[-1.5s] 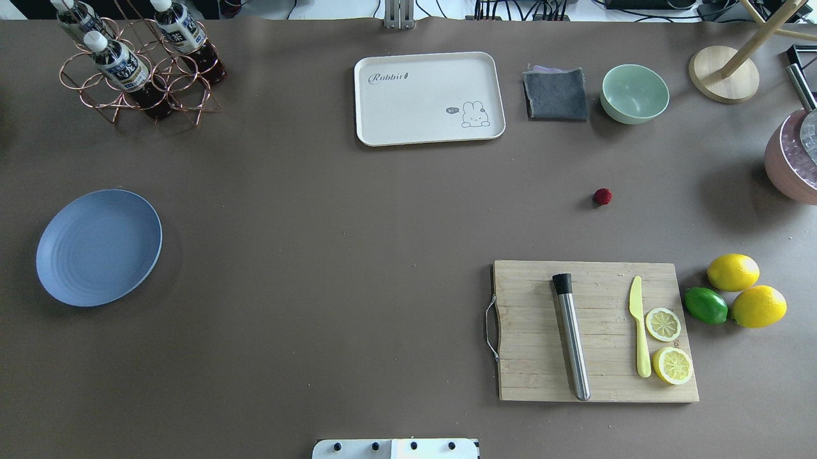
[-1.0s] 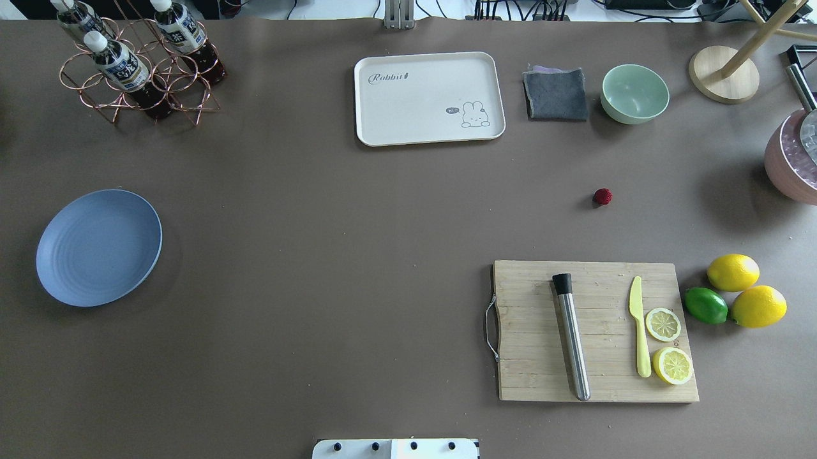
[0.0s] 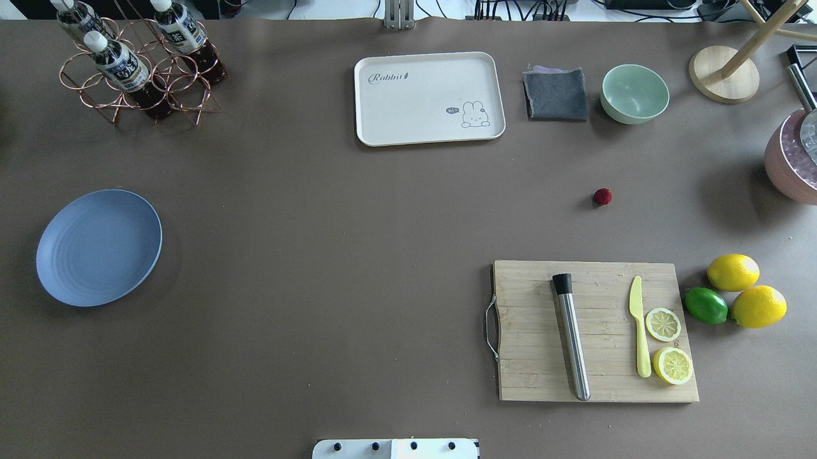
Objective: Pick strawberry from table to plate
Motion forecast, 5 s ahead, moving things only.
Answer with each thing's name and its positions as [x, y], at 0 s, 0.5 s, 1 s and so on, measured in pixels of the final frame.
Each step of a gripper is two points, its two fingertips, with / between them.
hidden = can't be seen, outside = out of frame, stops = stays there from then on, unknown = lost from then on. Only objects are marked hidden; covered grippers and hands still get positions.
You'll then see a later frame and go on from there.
blue plate: [100, 247] [100, 247] [100, 247] [100, 247] [100, 247] [100, 247] [100, 247] [100, 247] [100, 247] [103, 246] [133, 236]
robot's left gripper: outside outside outside outside outside/[23, 209] [23, 213]/[52, 217] [39, 220]/[62, 223] [41, 222]/[62, 225] [46, 225]/[62, 228] [53, 232]/[65, 234] [70, 230]/[73, 230]

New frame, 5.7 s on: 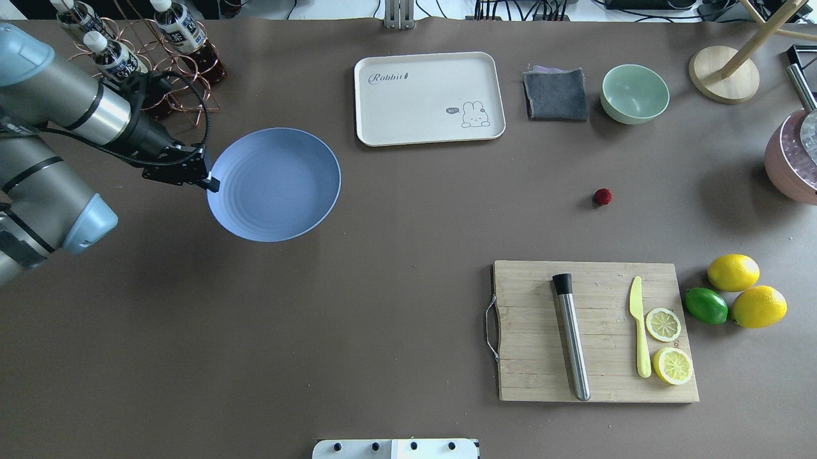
blue plate: [274, 185] [364, 207] [389, 223] stops
red strawberry: [603, 196] [603, 196] [603, 196] [603, 196] [603, 196] [603, 196] [603, 196] [603, 196] [598, 196] [573, 188] [507, 177]
robot's left gripper: [217, 190]/[218, 189] [308, 214]/[310, 213] [329, 227]/[331, 227] [323, 230]/[337, 227] [291, 223]/[329, 212] [218, 216]/[255, 207] [204, 213]/[241, 205] [204, 214]/[241, 206] [204, 215]/[241, 207] [204, 214]/[241, 206] [175, 202]/[210, 193]
robot's right gripper: outside outside outside [807, 183]/outside [690, 158]/[737, 152] [584, 181]/[627, 178] [578, 194]/[619, 192] [583, 196]/[620, 193] [585, 198]/[610, 197] [569, 187]/[583, 186] [497, 174]/[513, 175]

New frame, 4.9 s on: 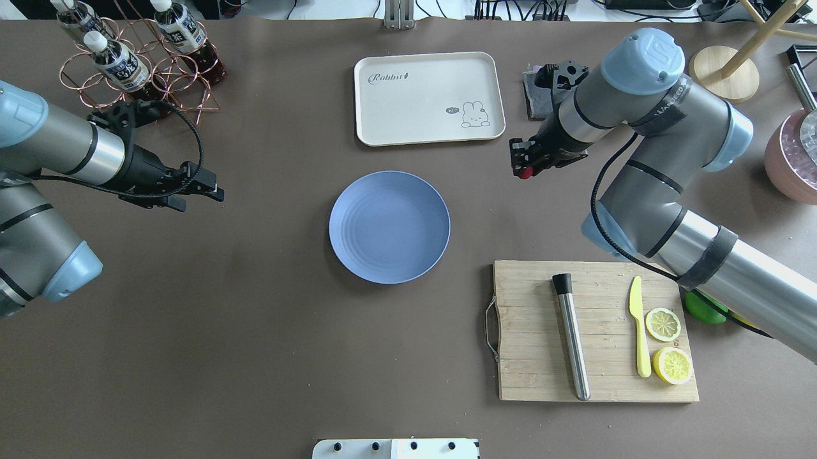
red strawberry: [525, 171] [447, 200] [406, 235] [404, 239] [399, 238] stops
robot's left gripper: [186, 206]/[221, 197] [135, 192]/[169, 186] [97, 188]/[130, 185] [73, 190]/[106, 188] [71, 191]/[105, 189] [70, 192]/[104, 190] [70, 192]/[104, 191] [66, 196]/[100, 195] [49, 189]/[84, 187] outside outside
robot's right gripper: [516, 172]/[531, 172] [437, 198]/[453, 200] [395, 234]/[412, 235] [393, 240]/[409, 240] [393, 239]/[409, 239] [384, 236]/[400, 236] [384, 235]/[401, 235] [372, 229]/[414, 230] [424, 176]/[470, 179] [593, 143]/[637, 136] [749, 149]/[792, 138]

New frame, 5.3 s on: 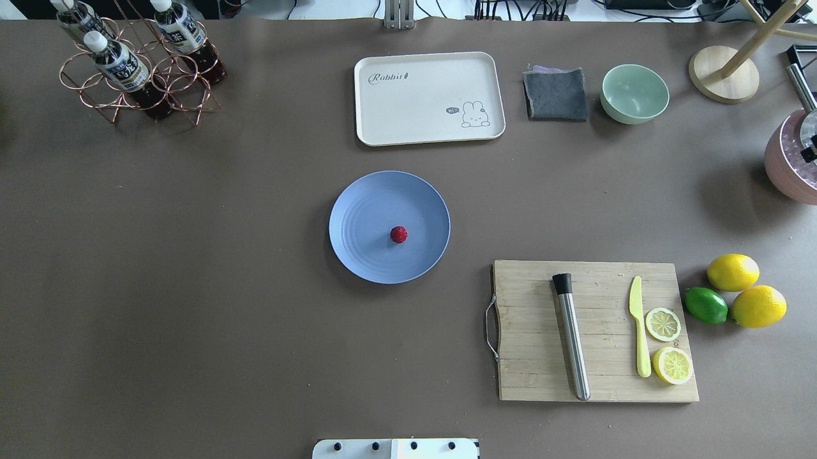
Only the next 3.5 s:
robot's right gripper: [803, 158]/outside outside outside outside outside outside outside outside

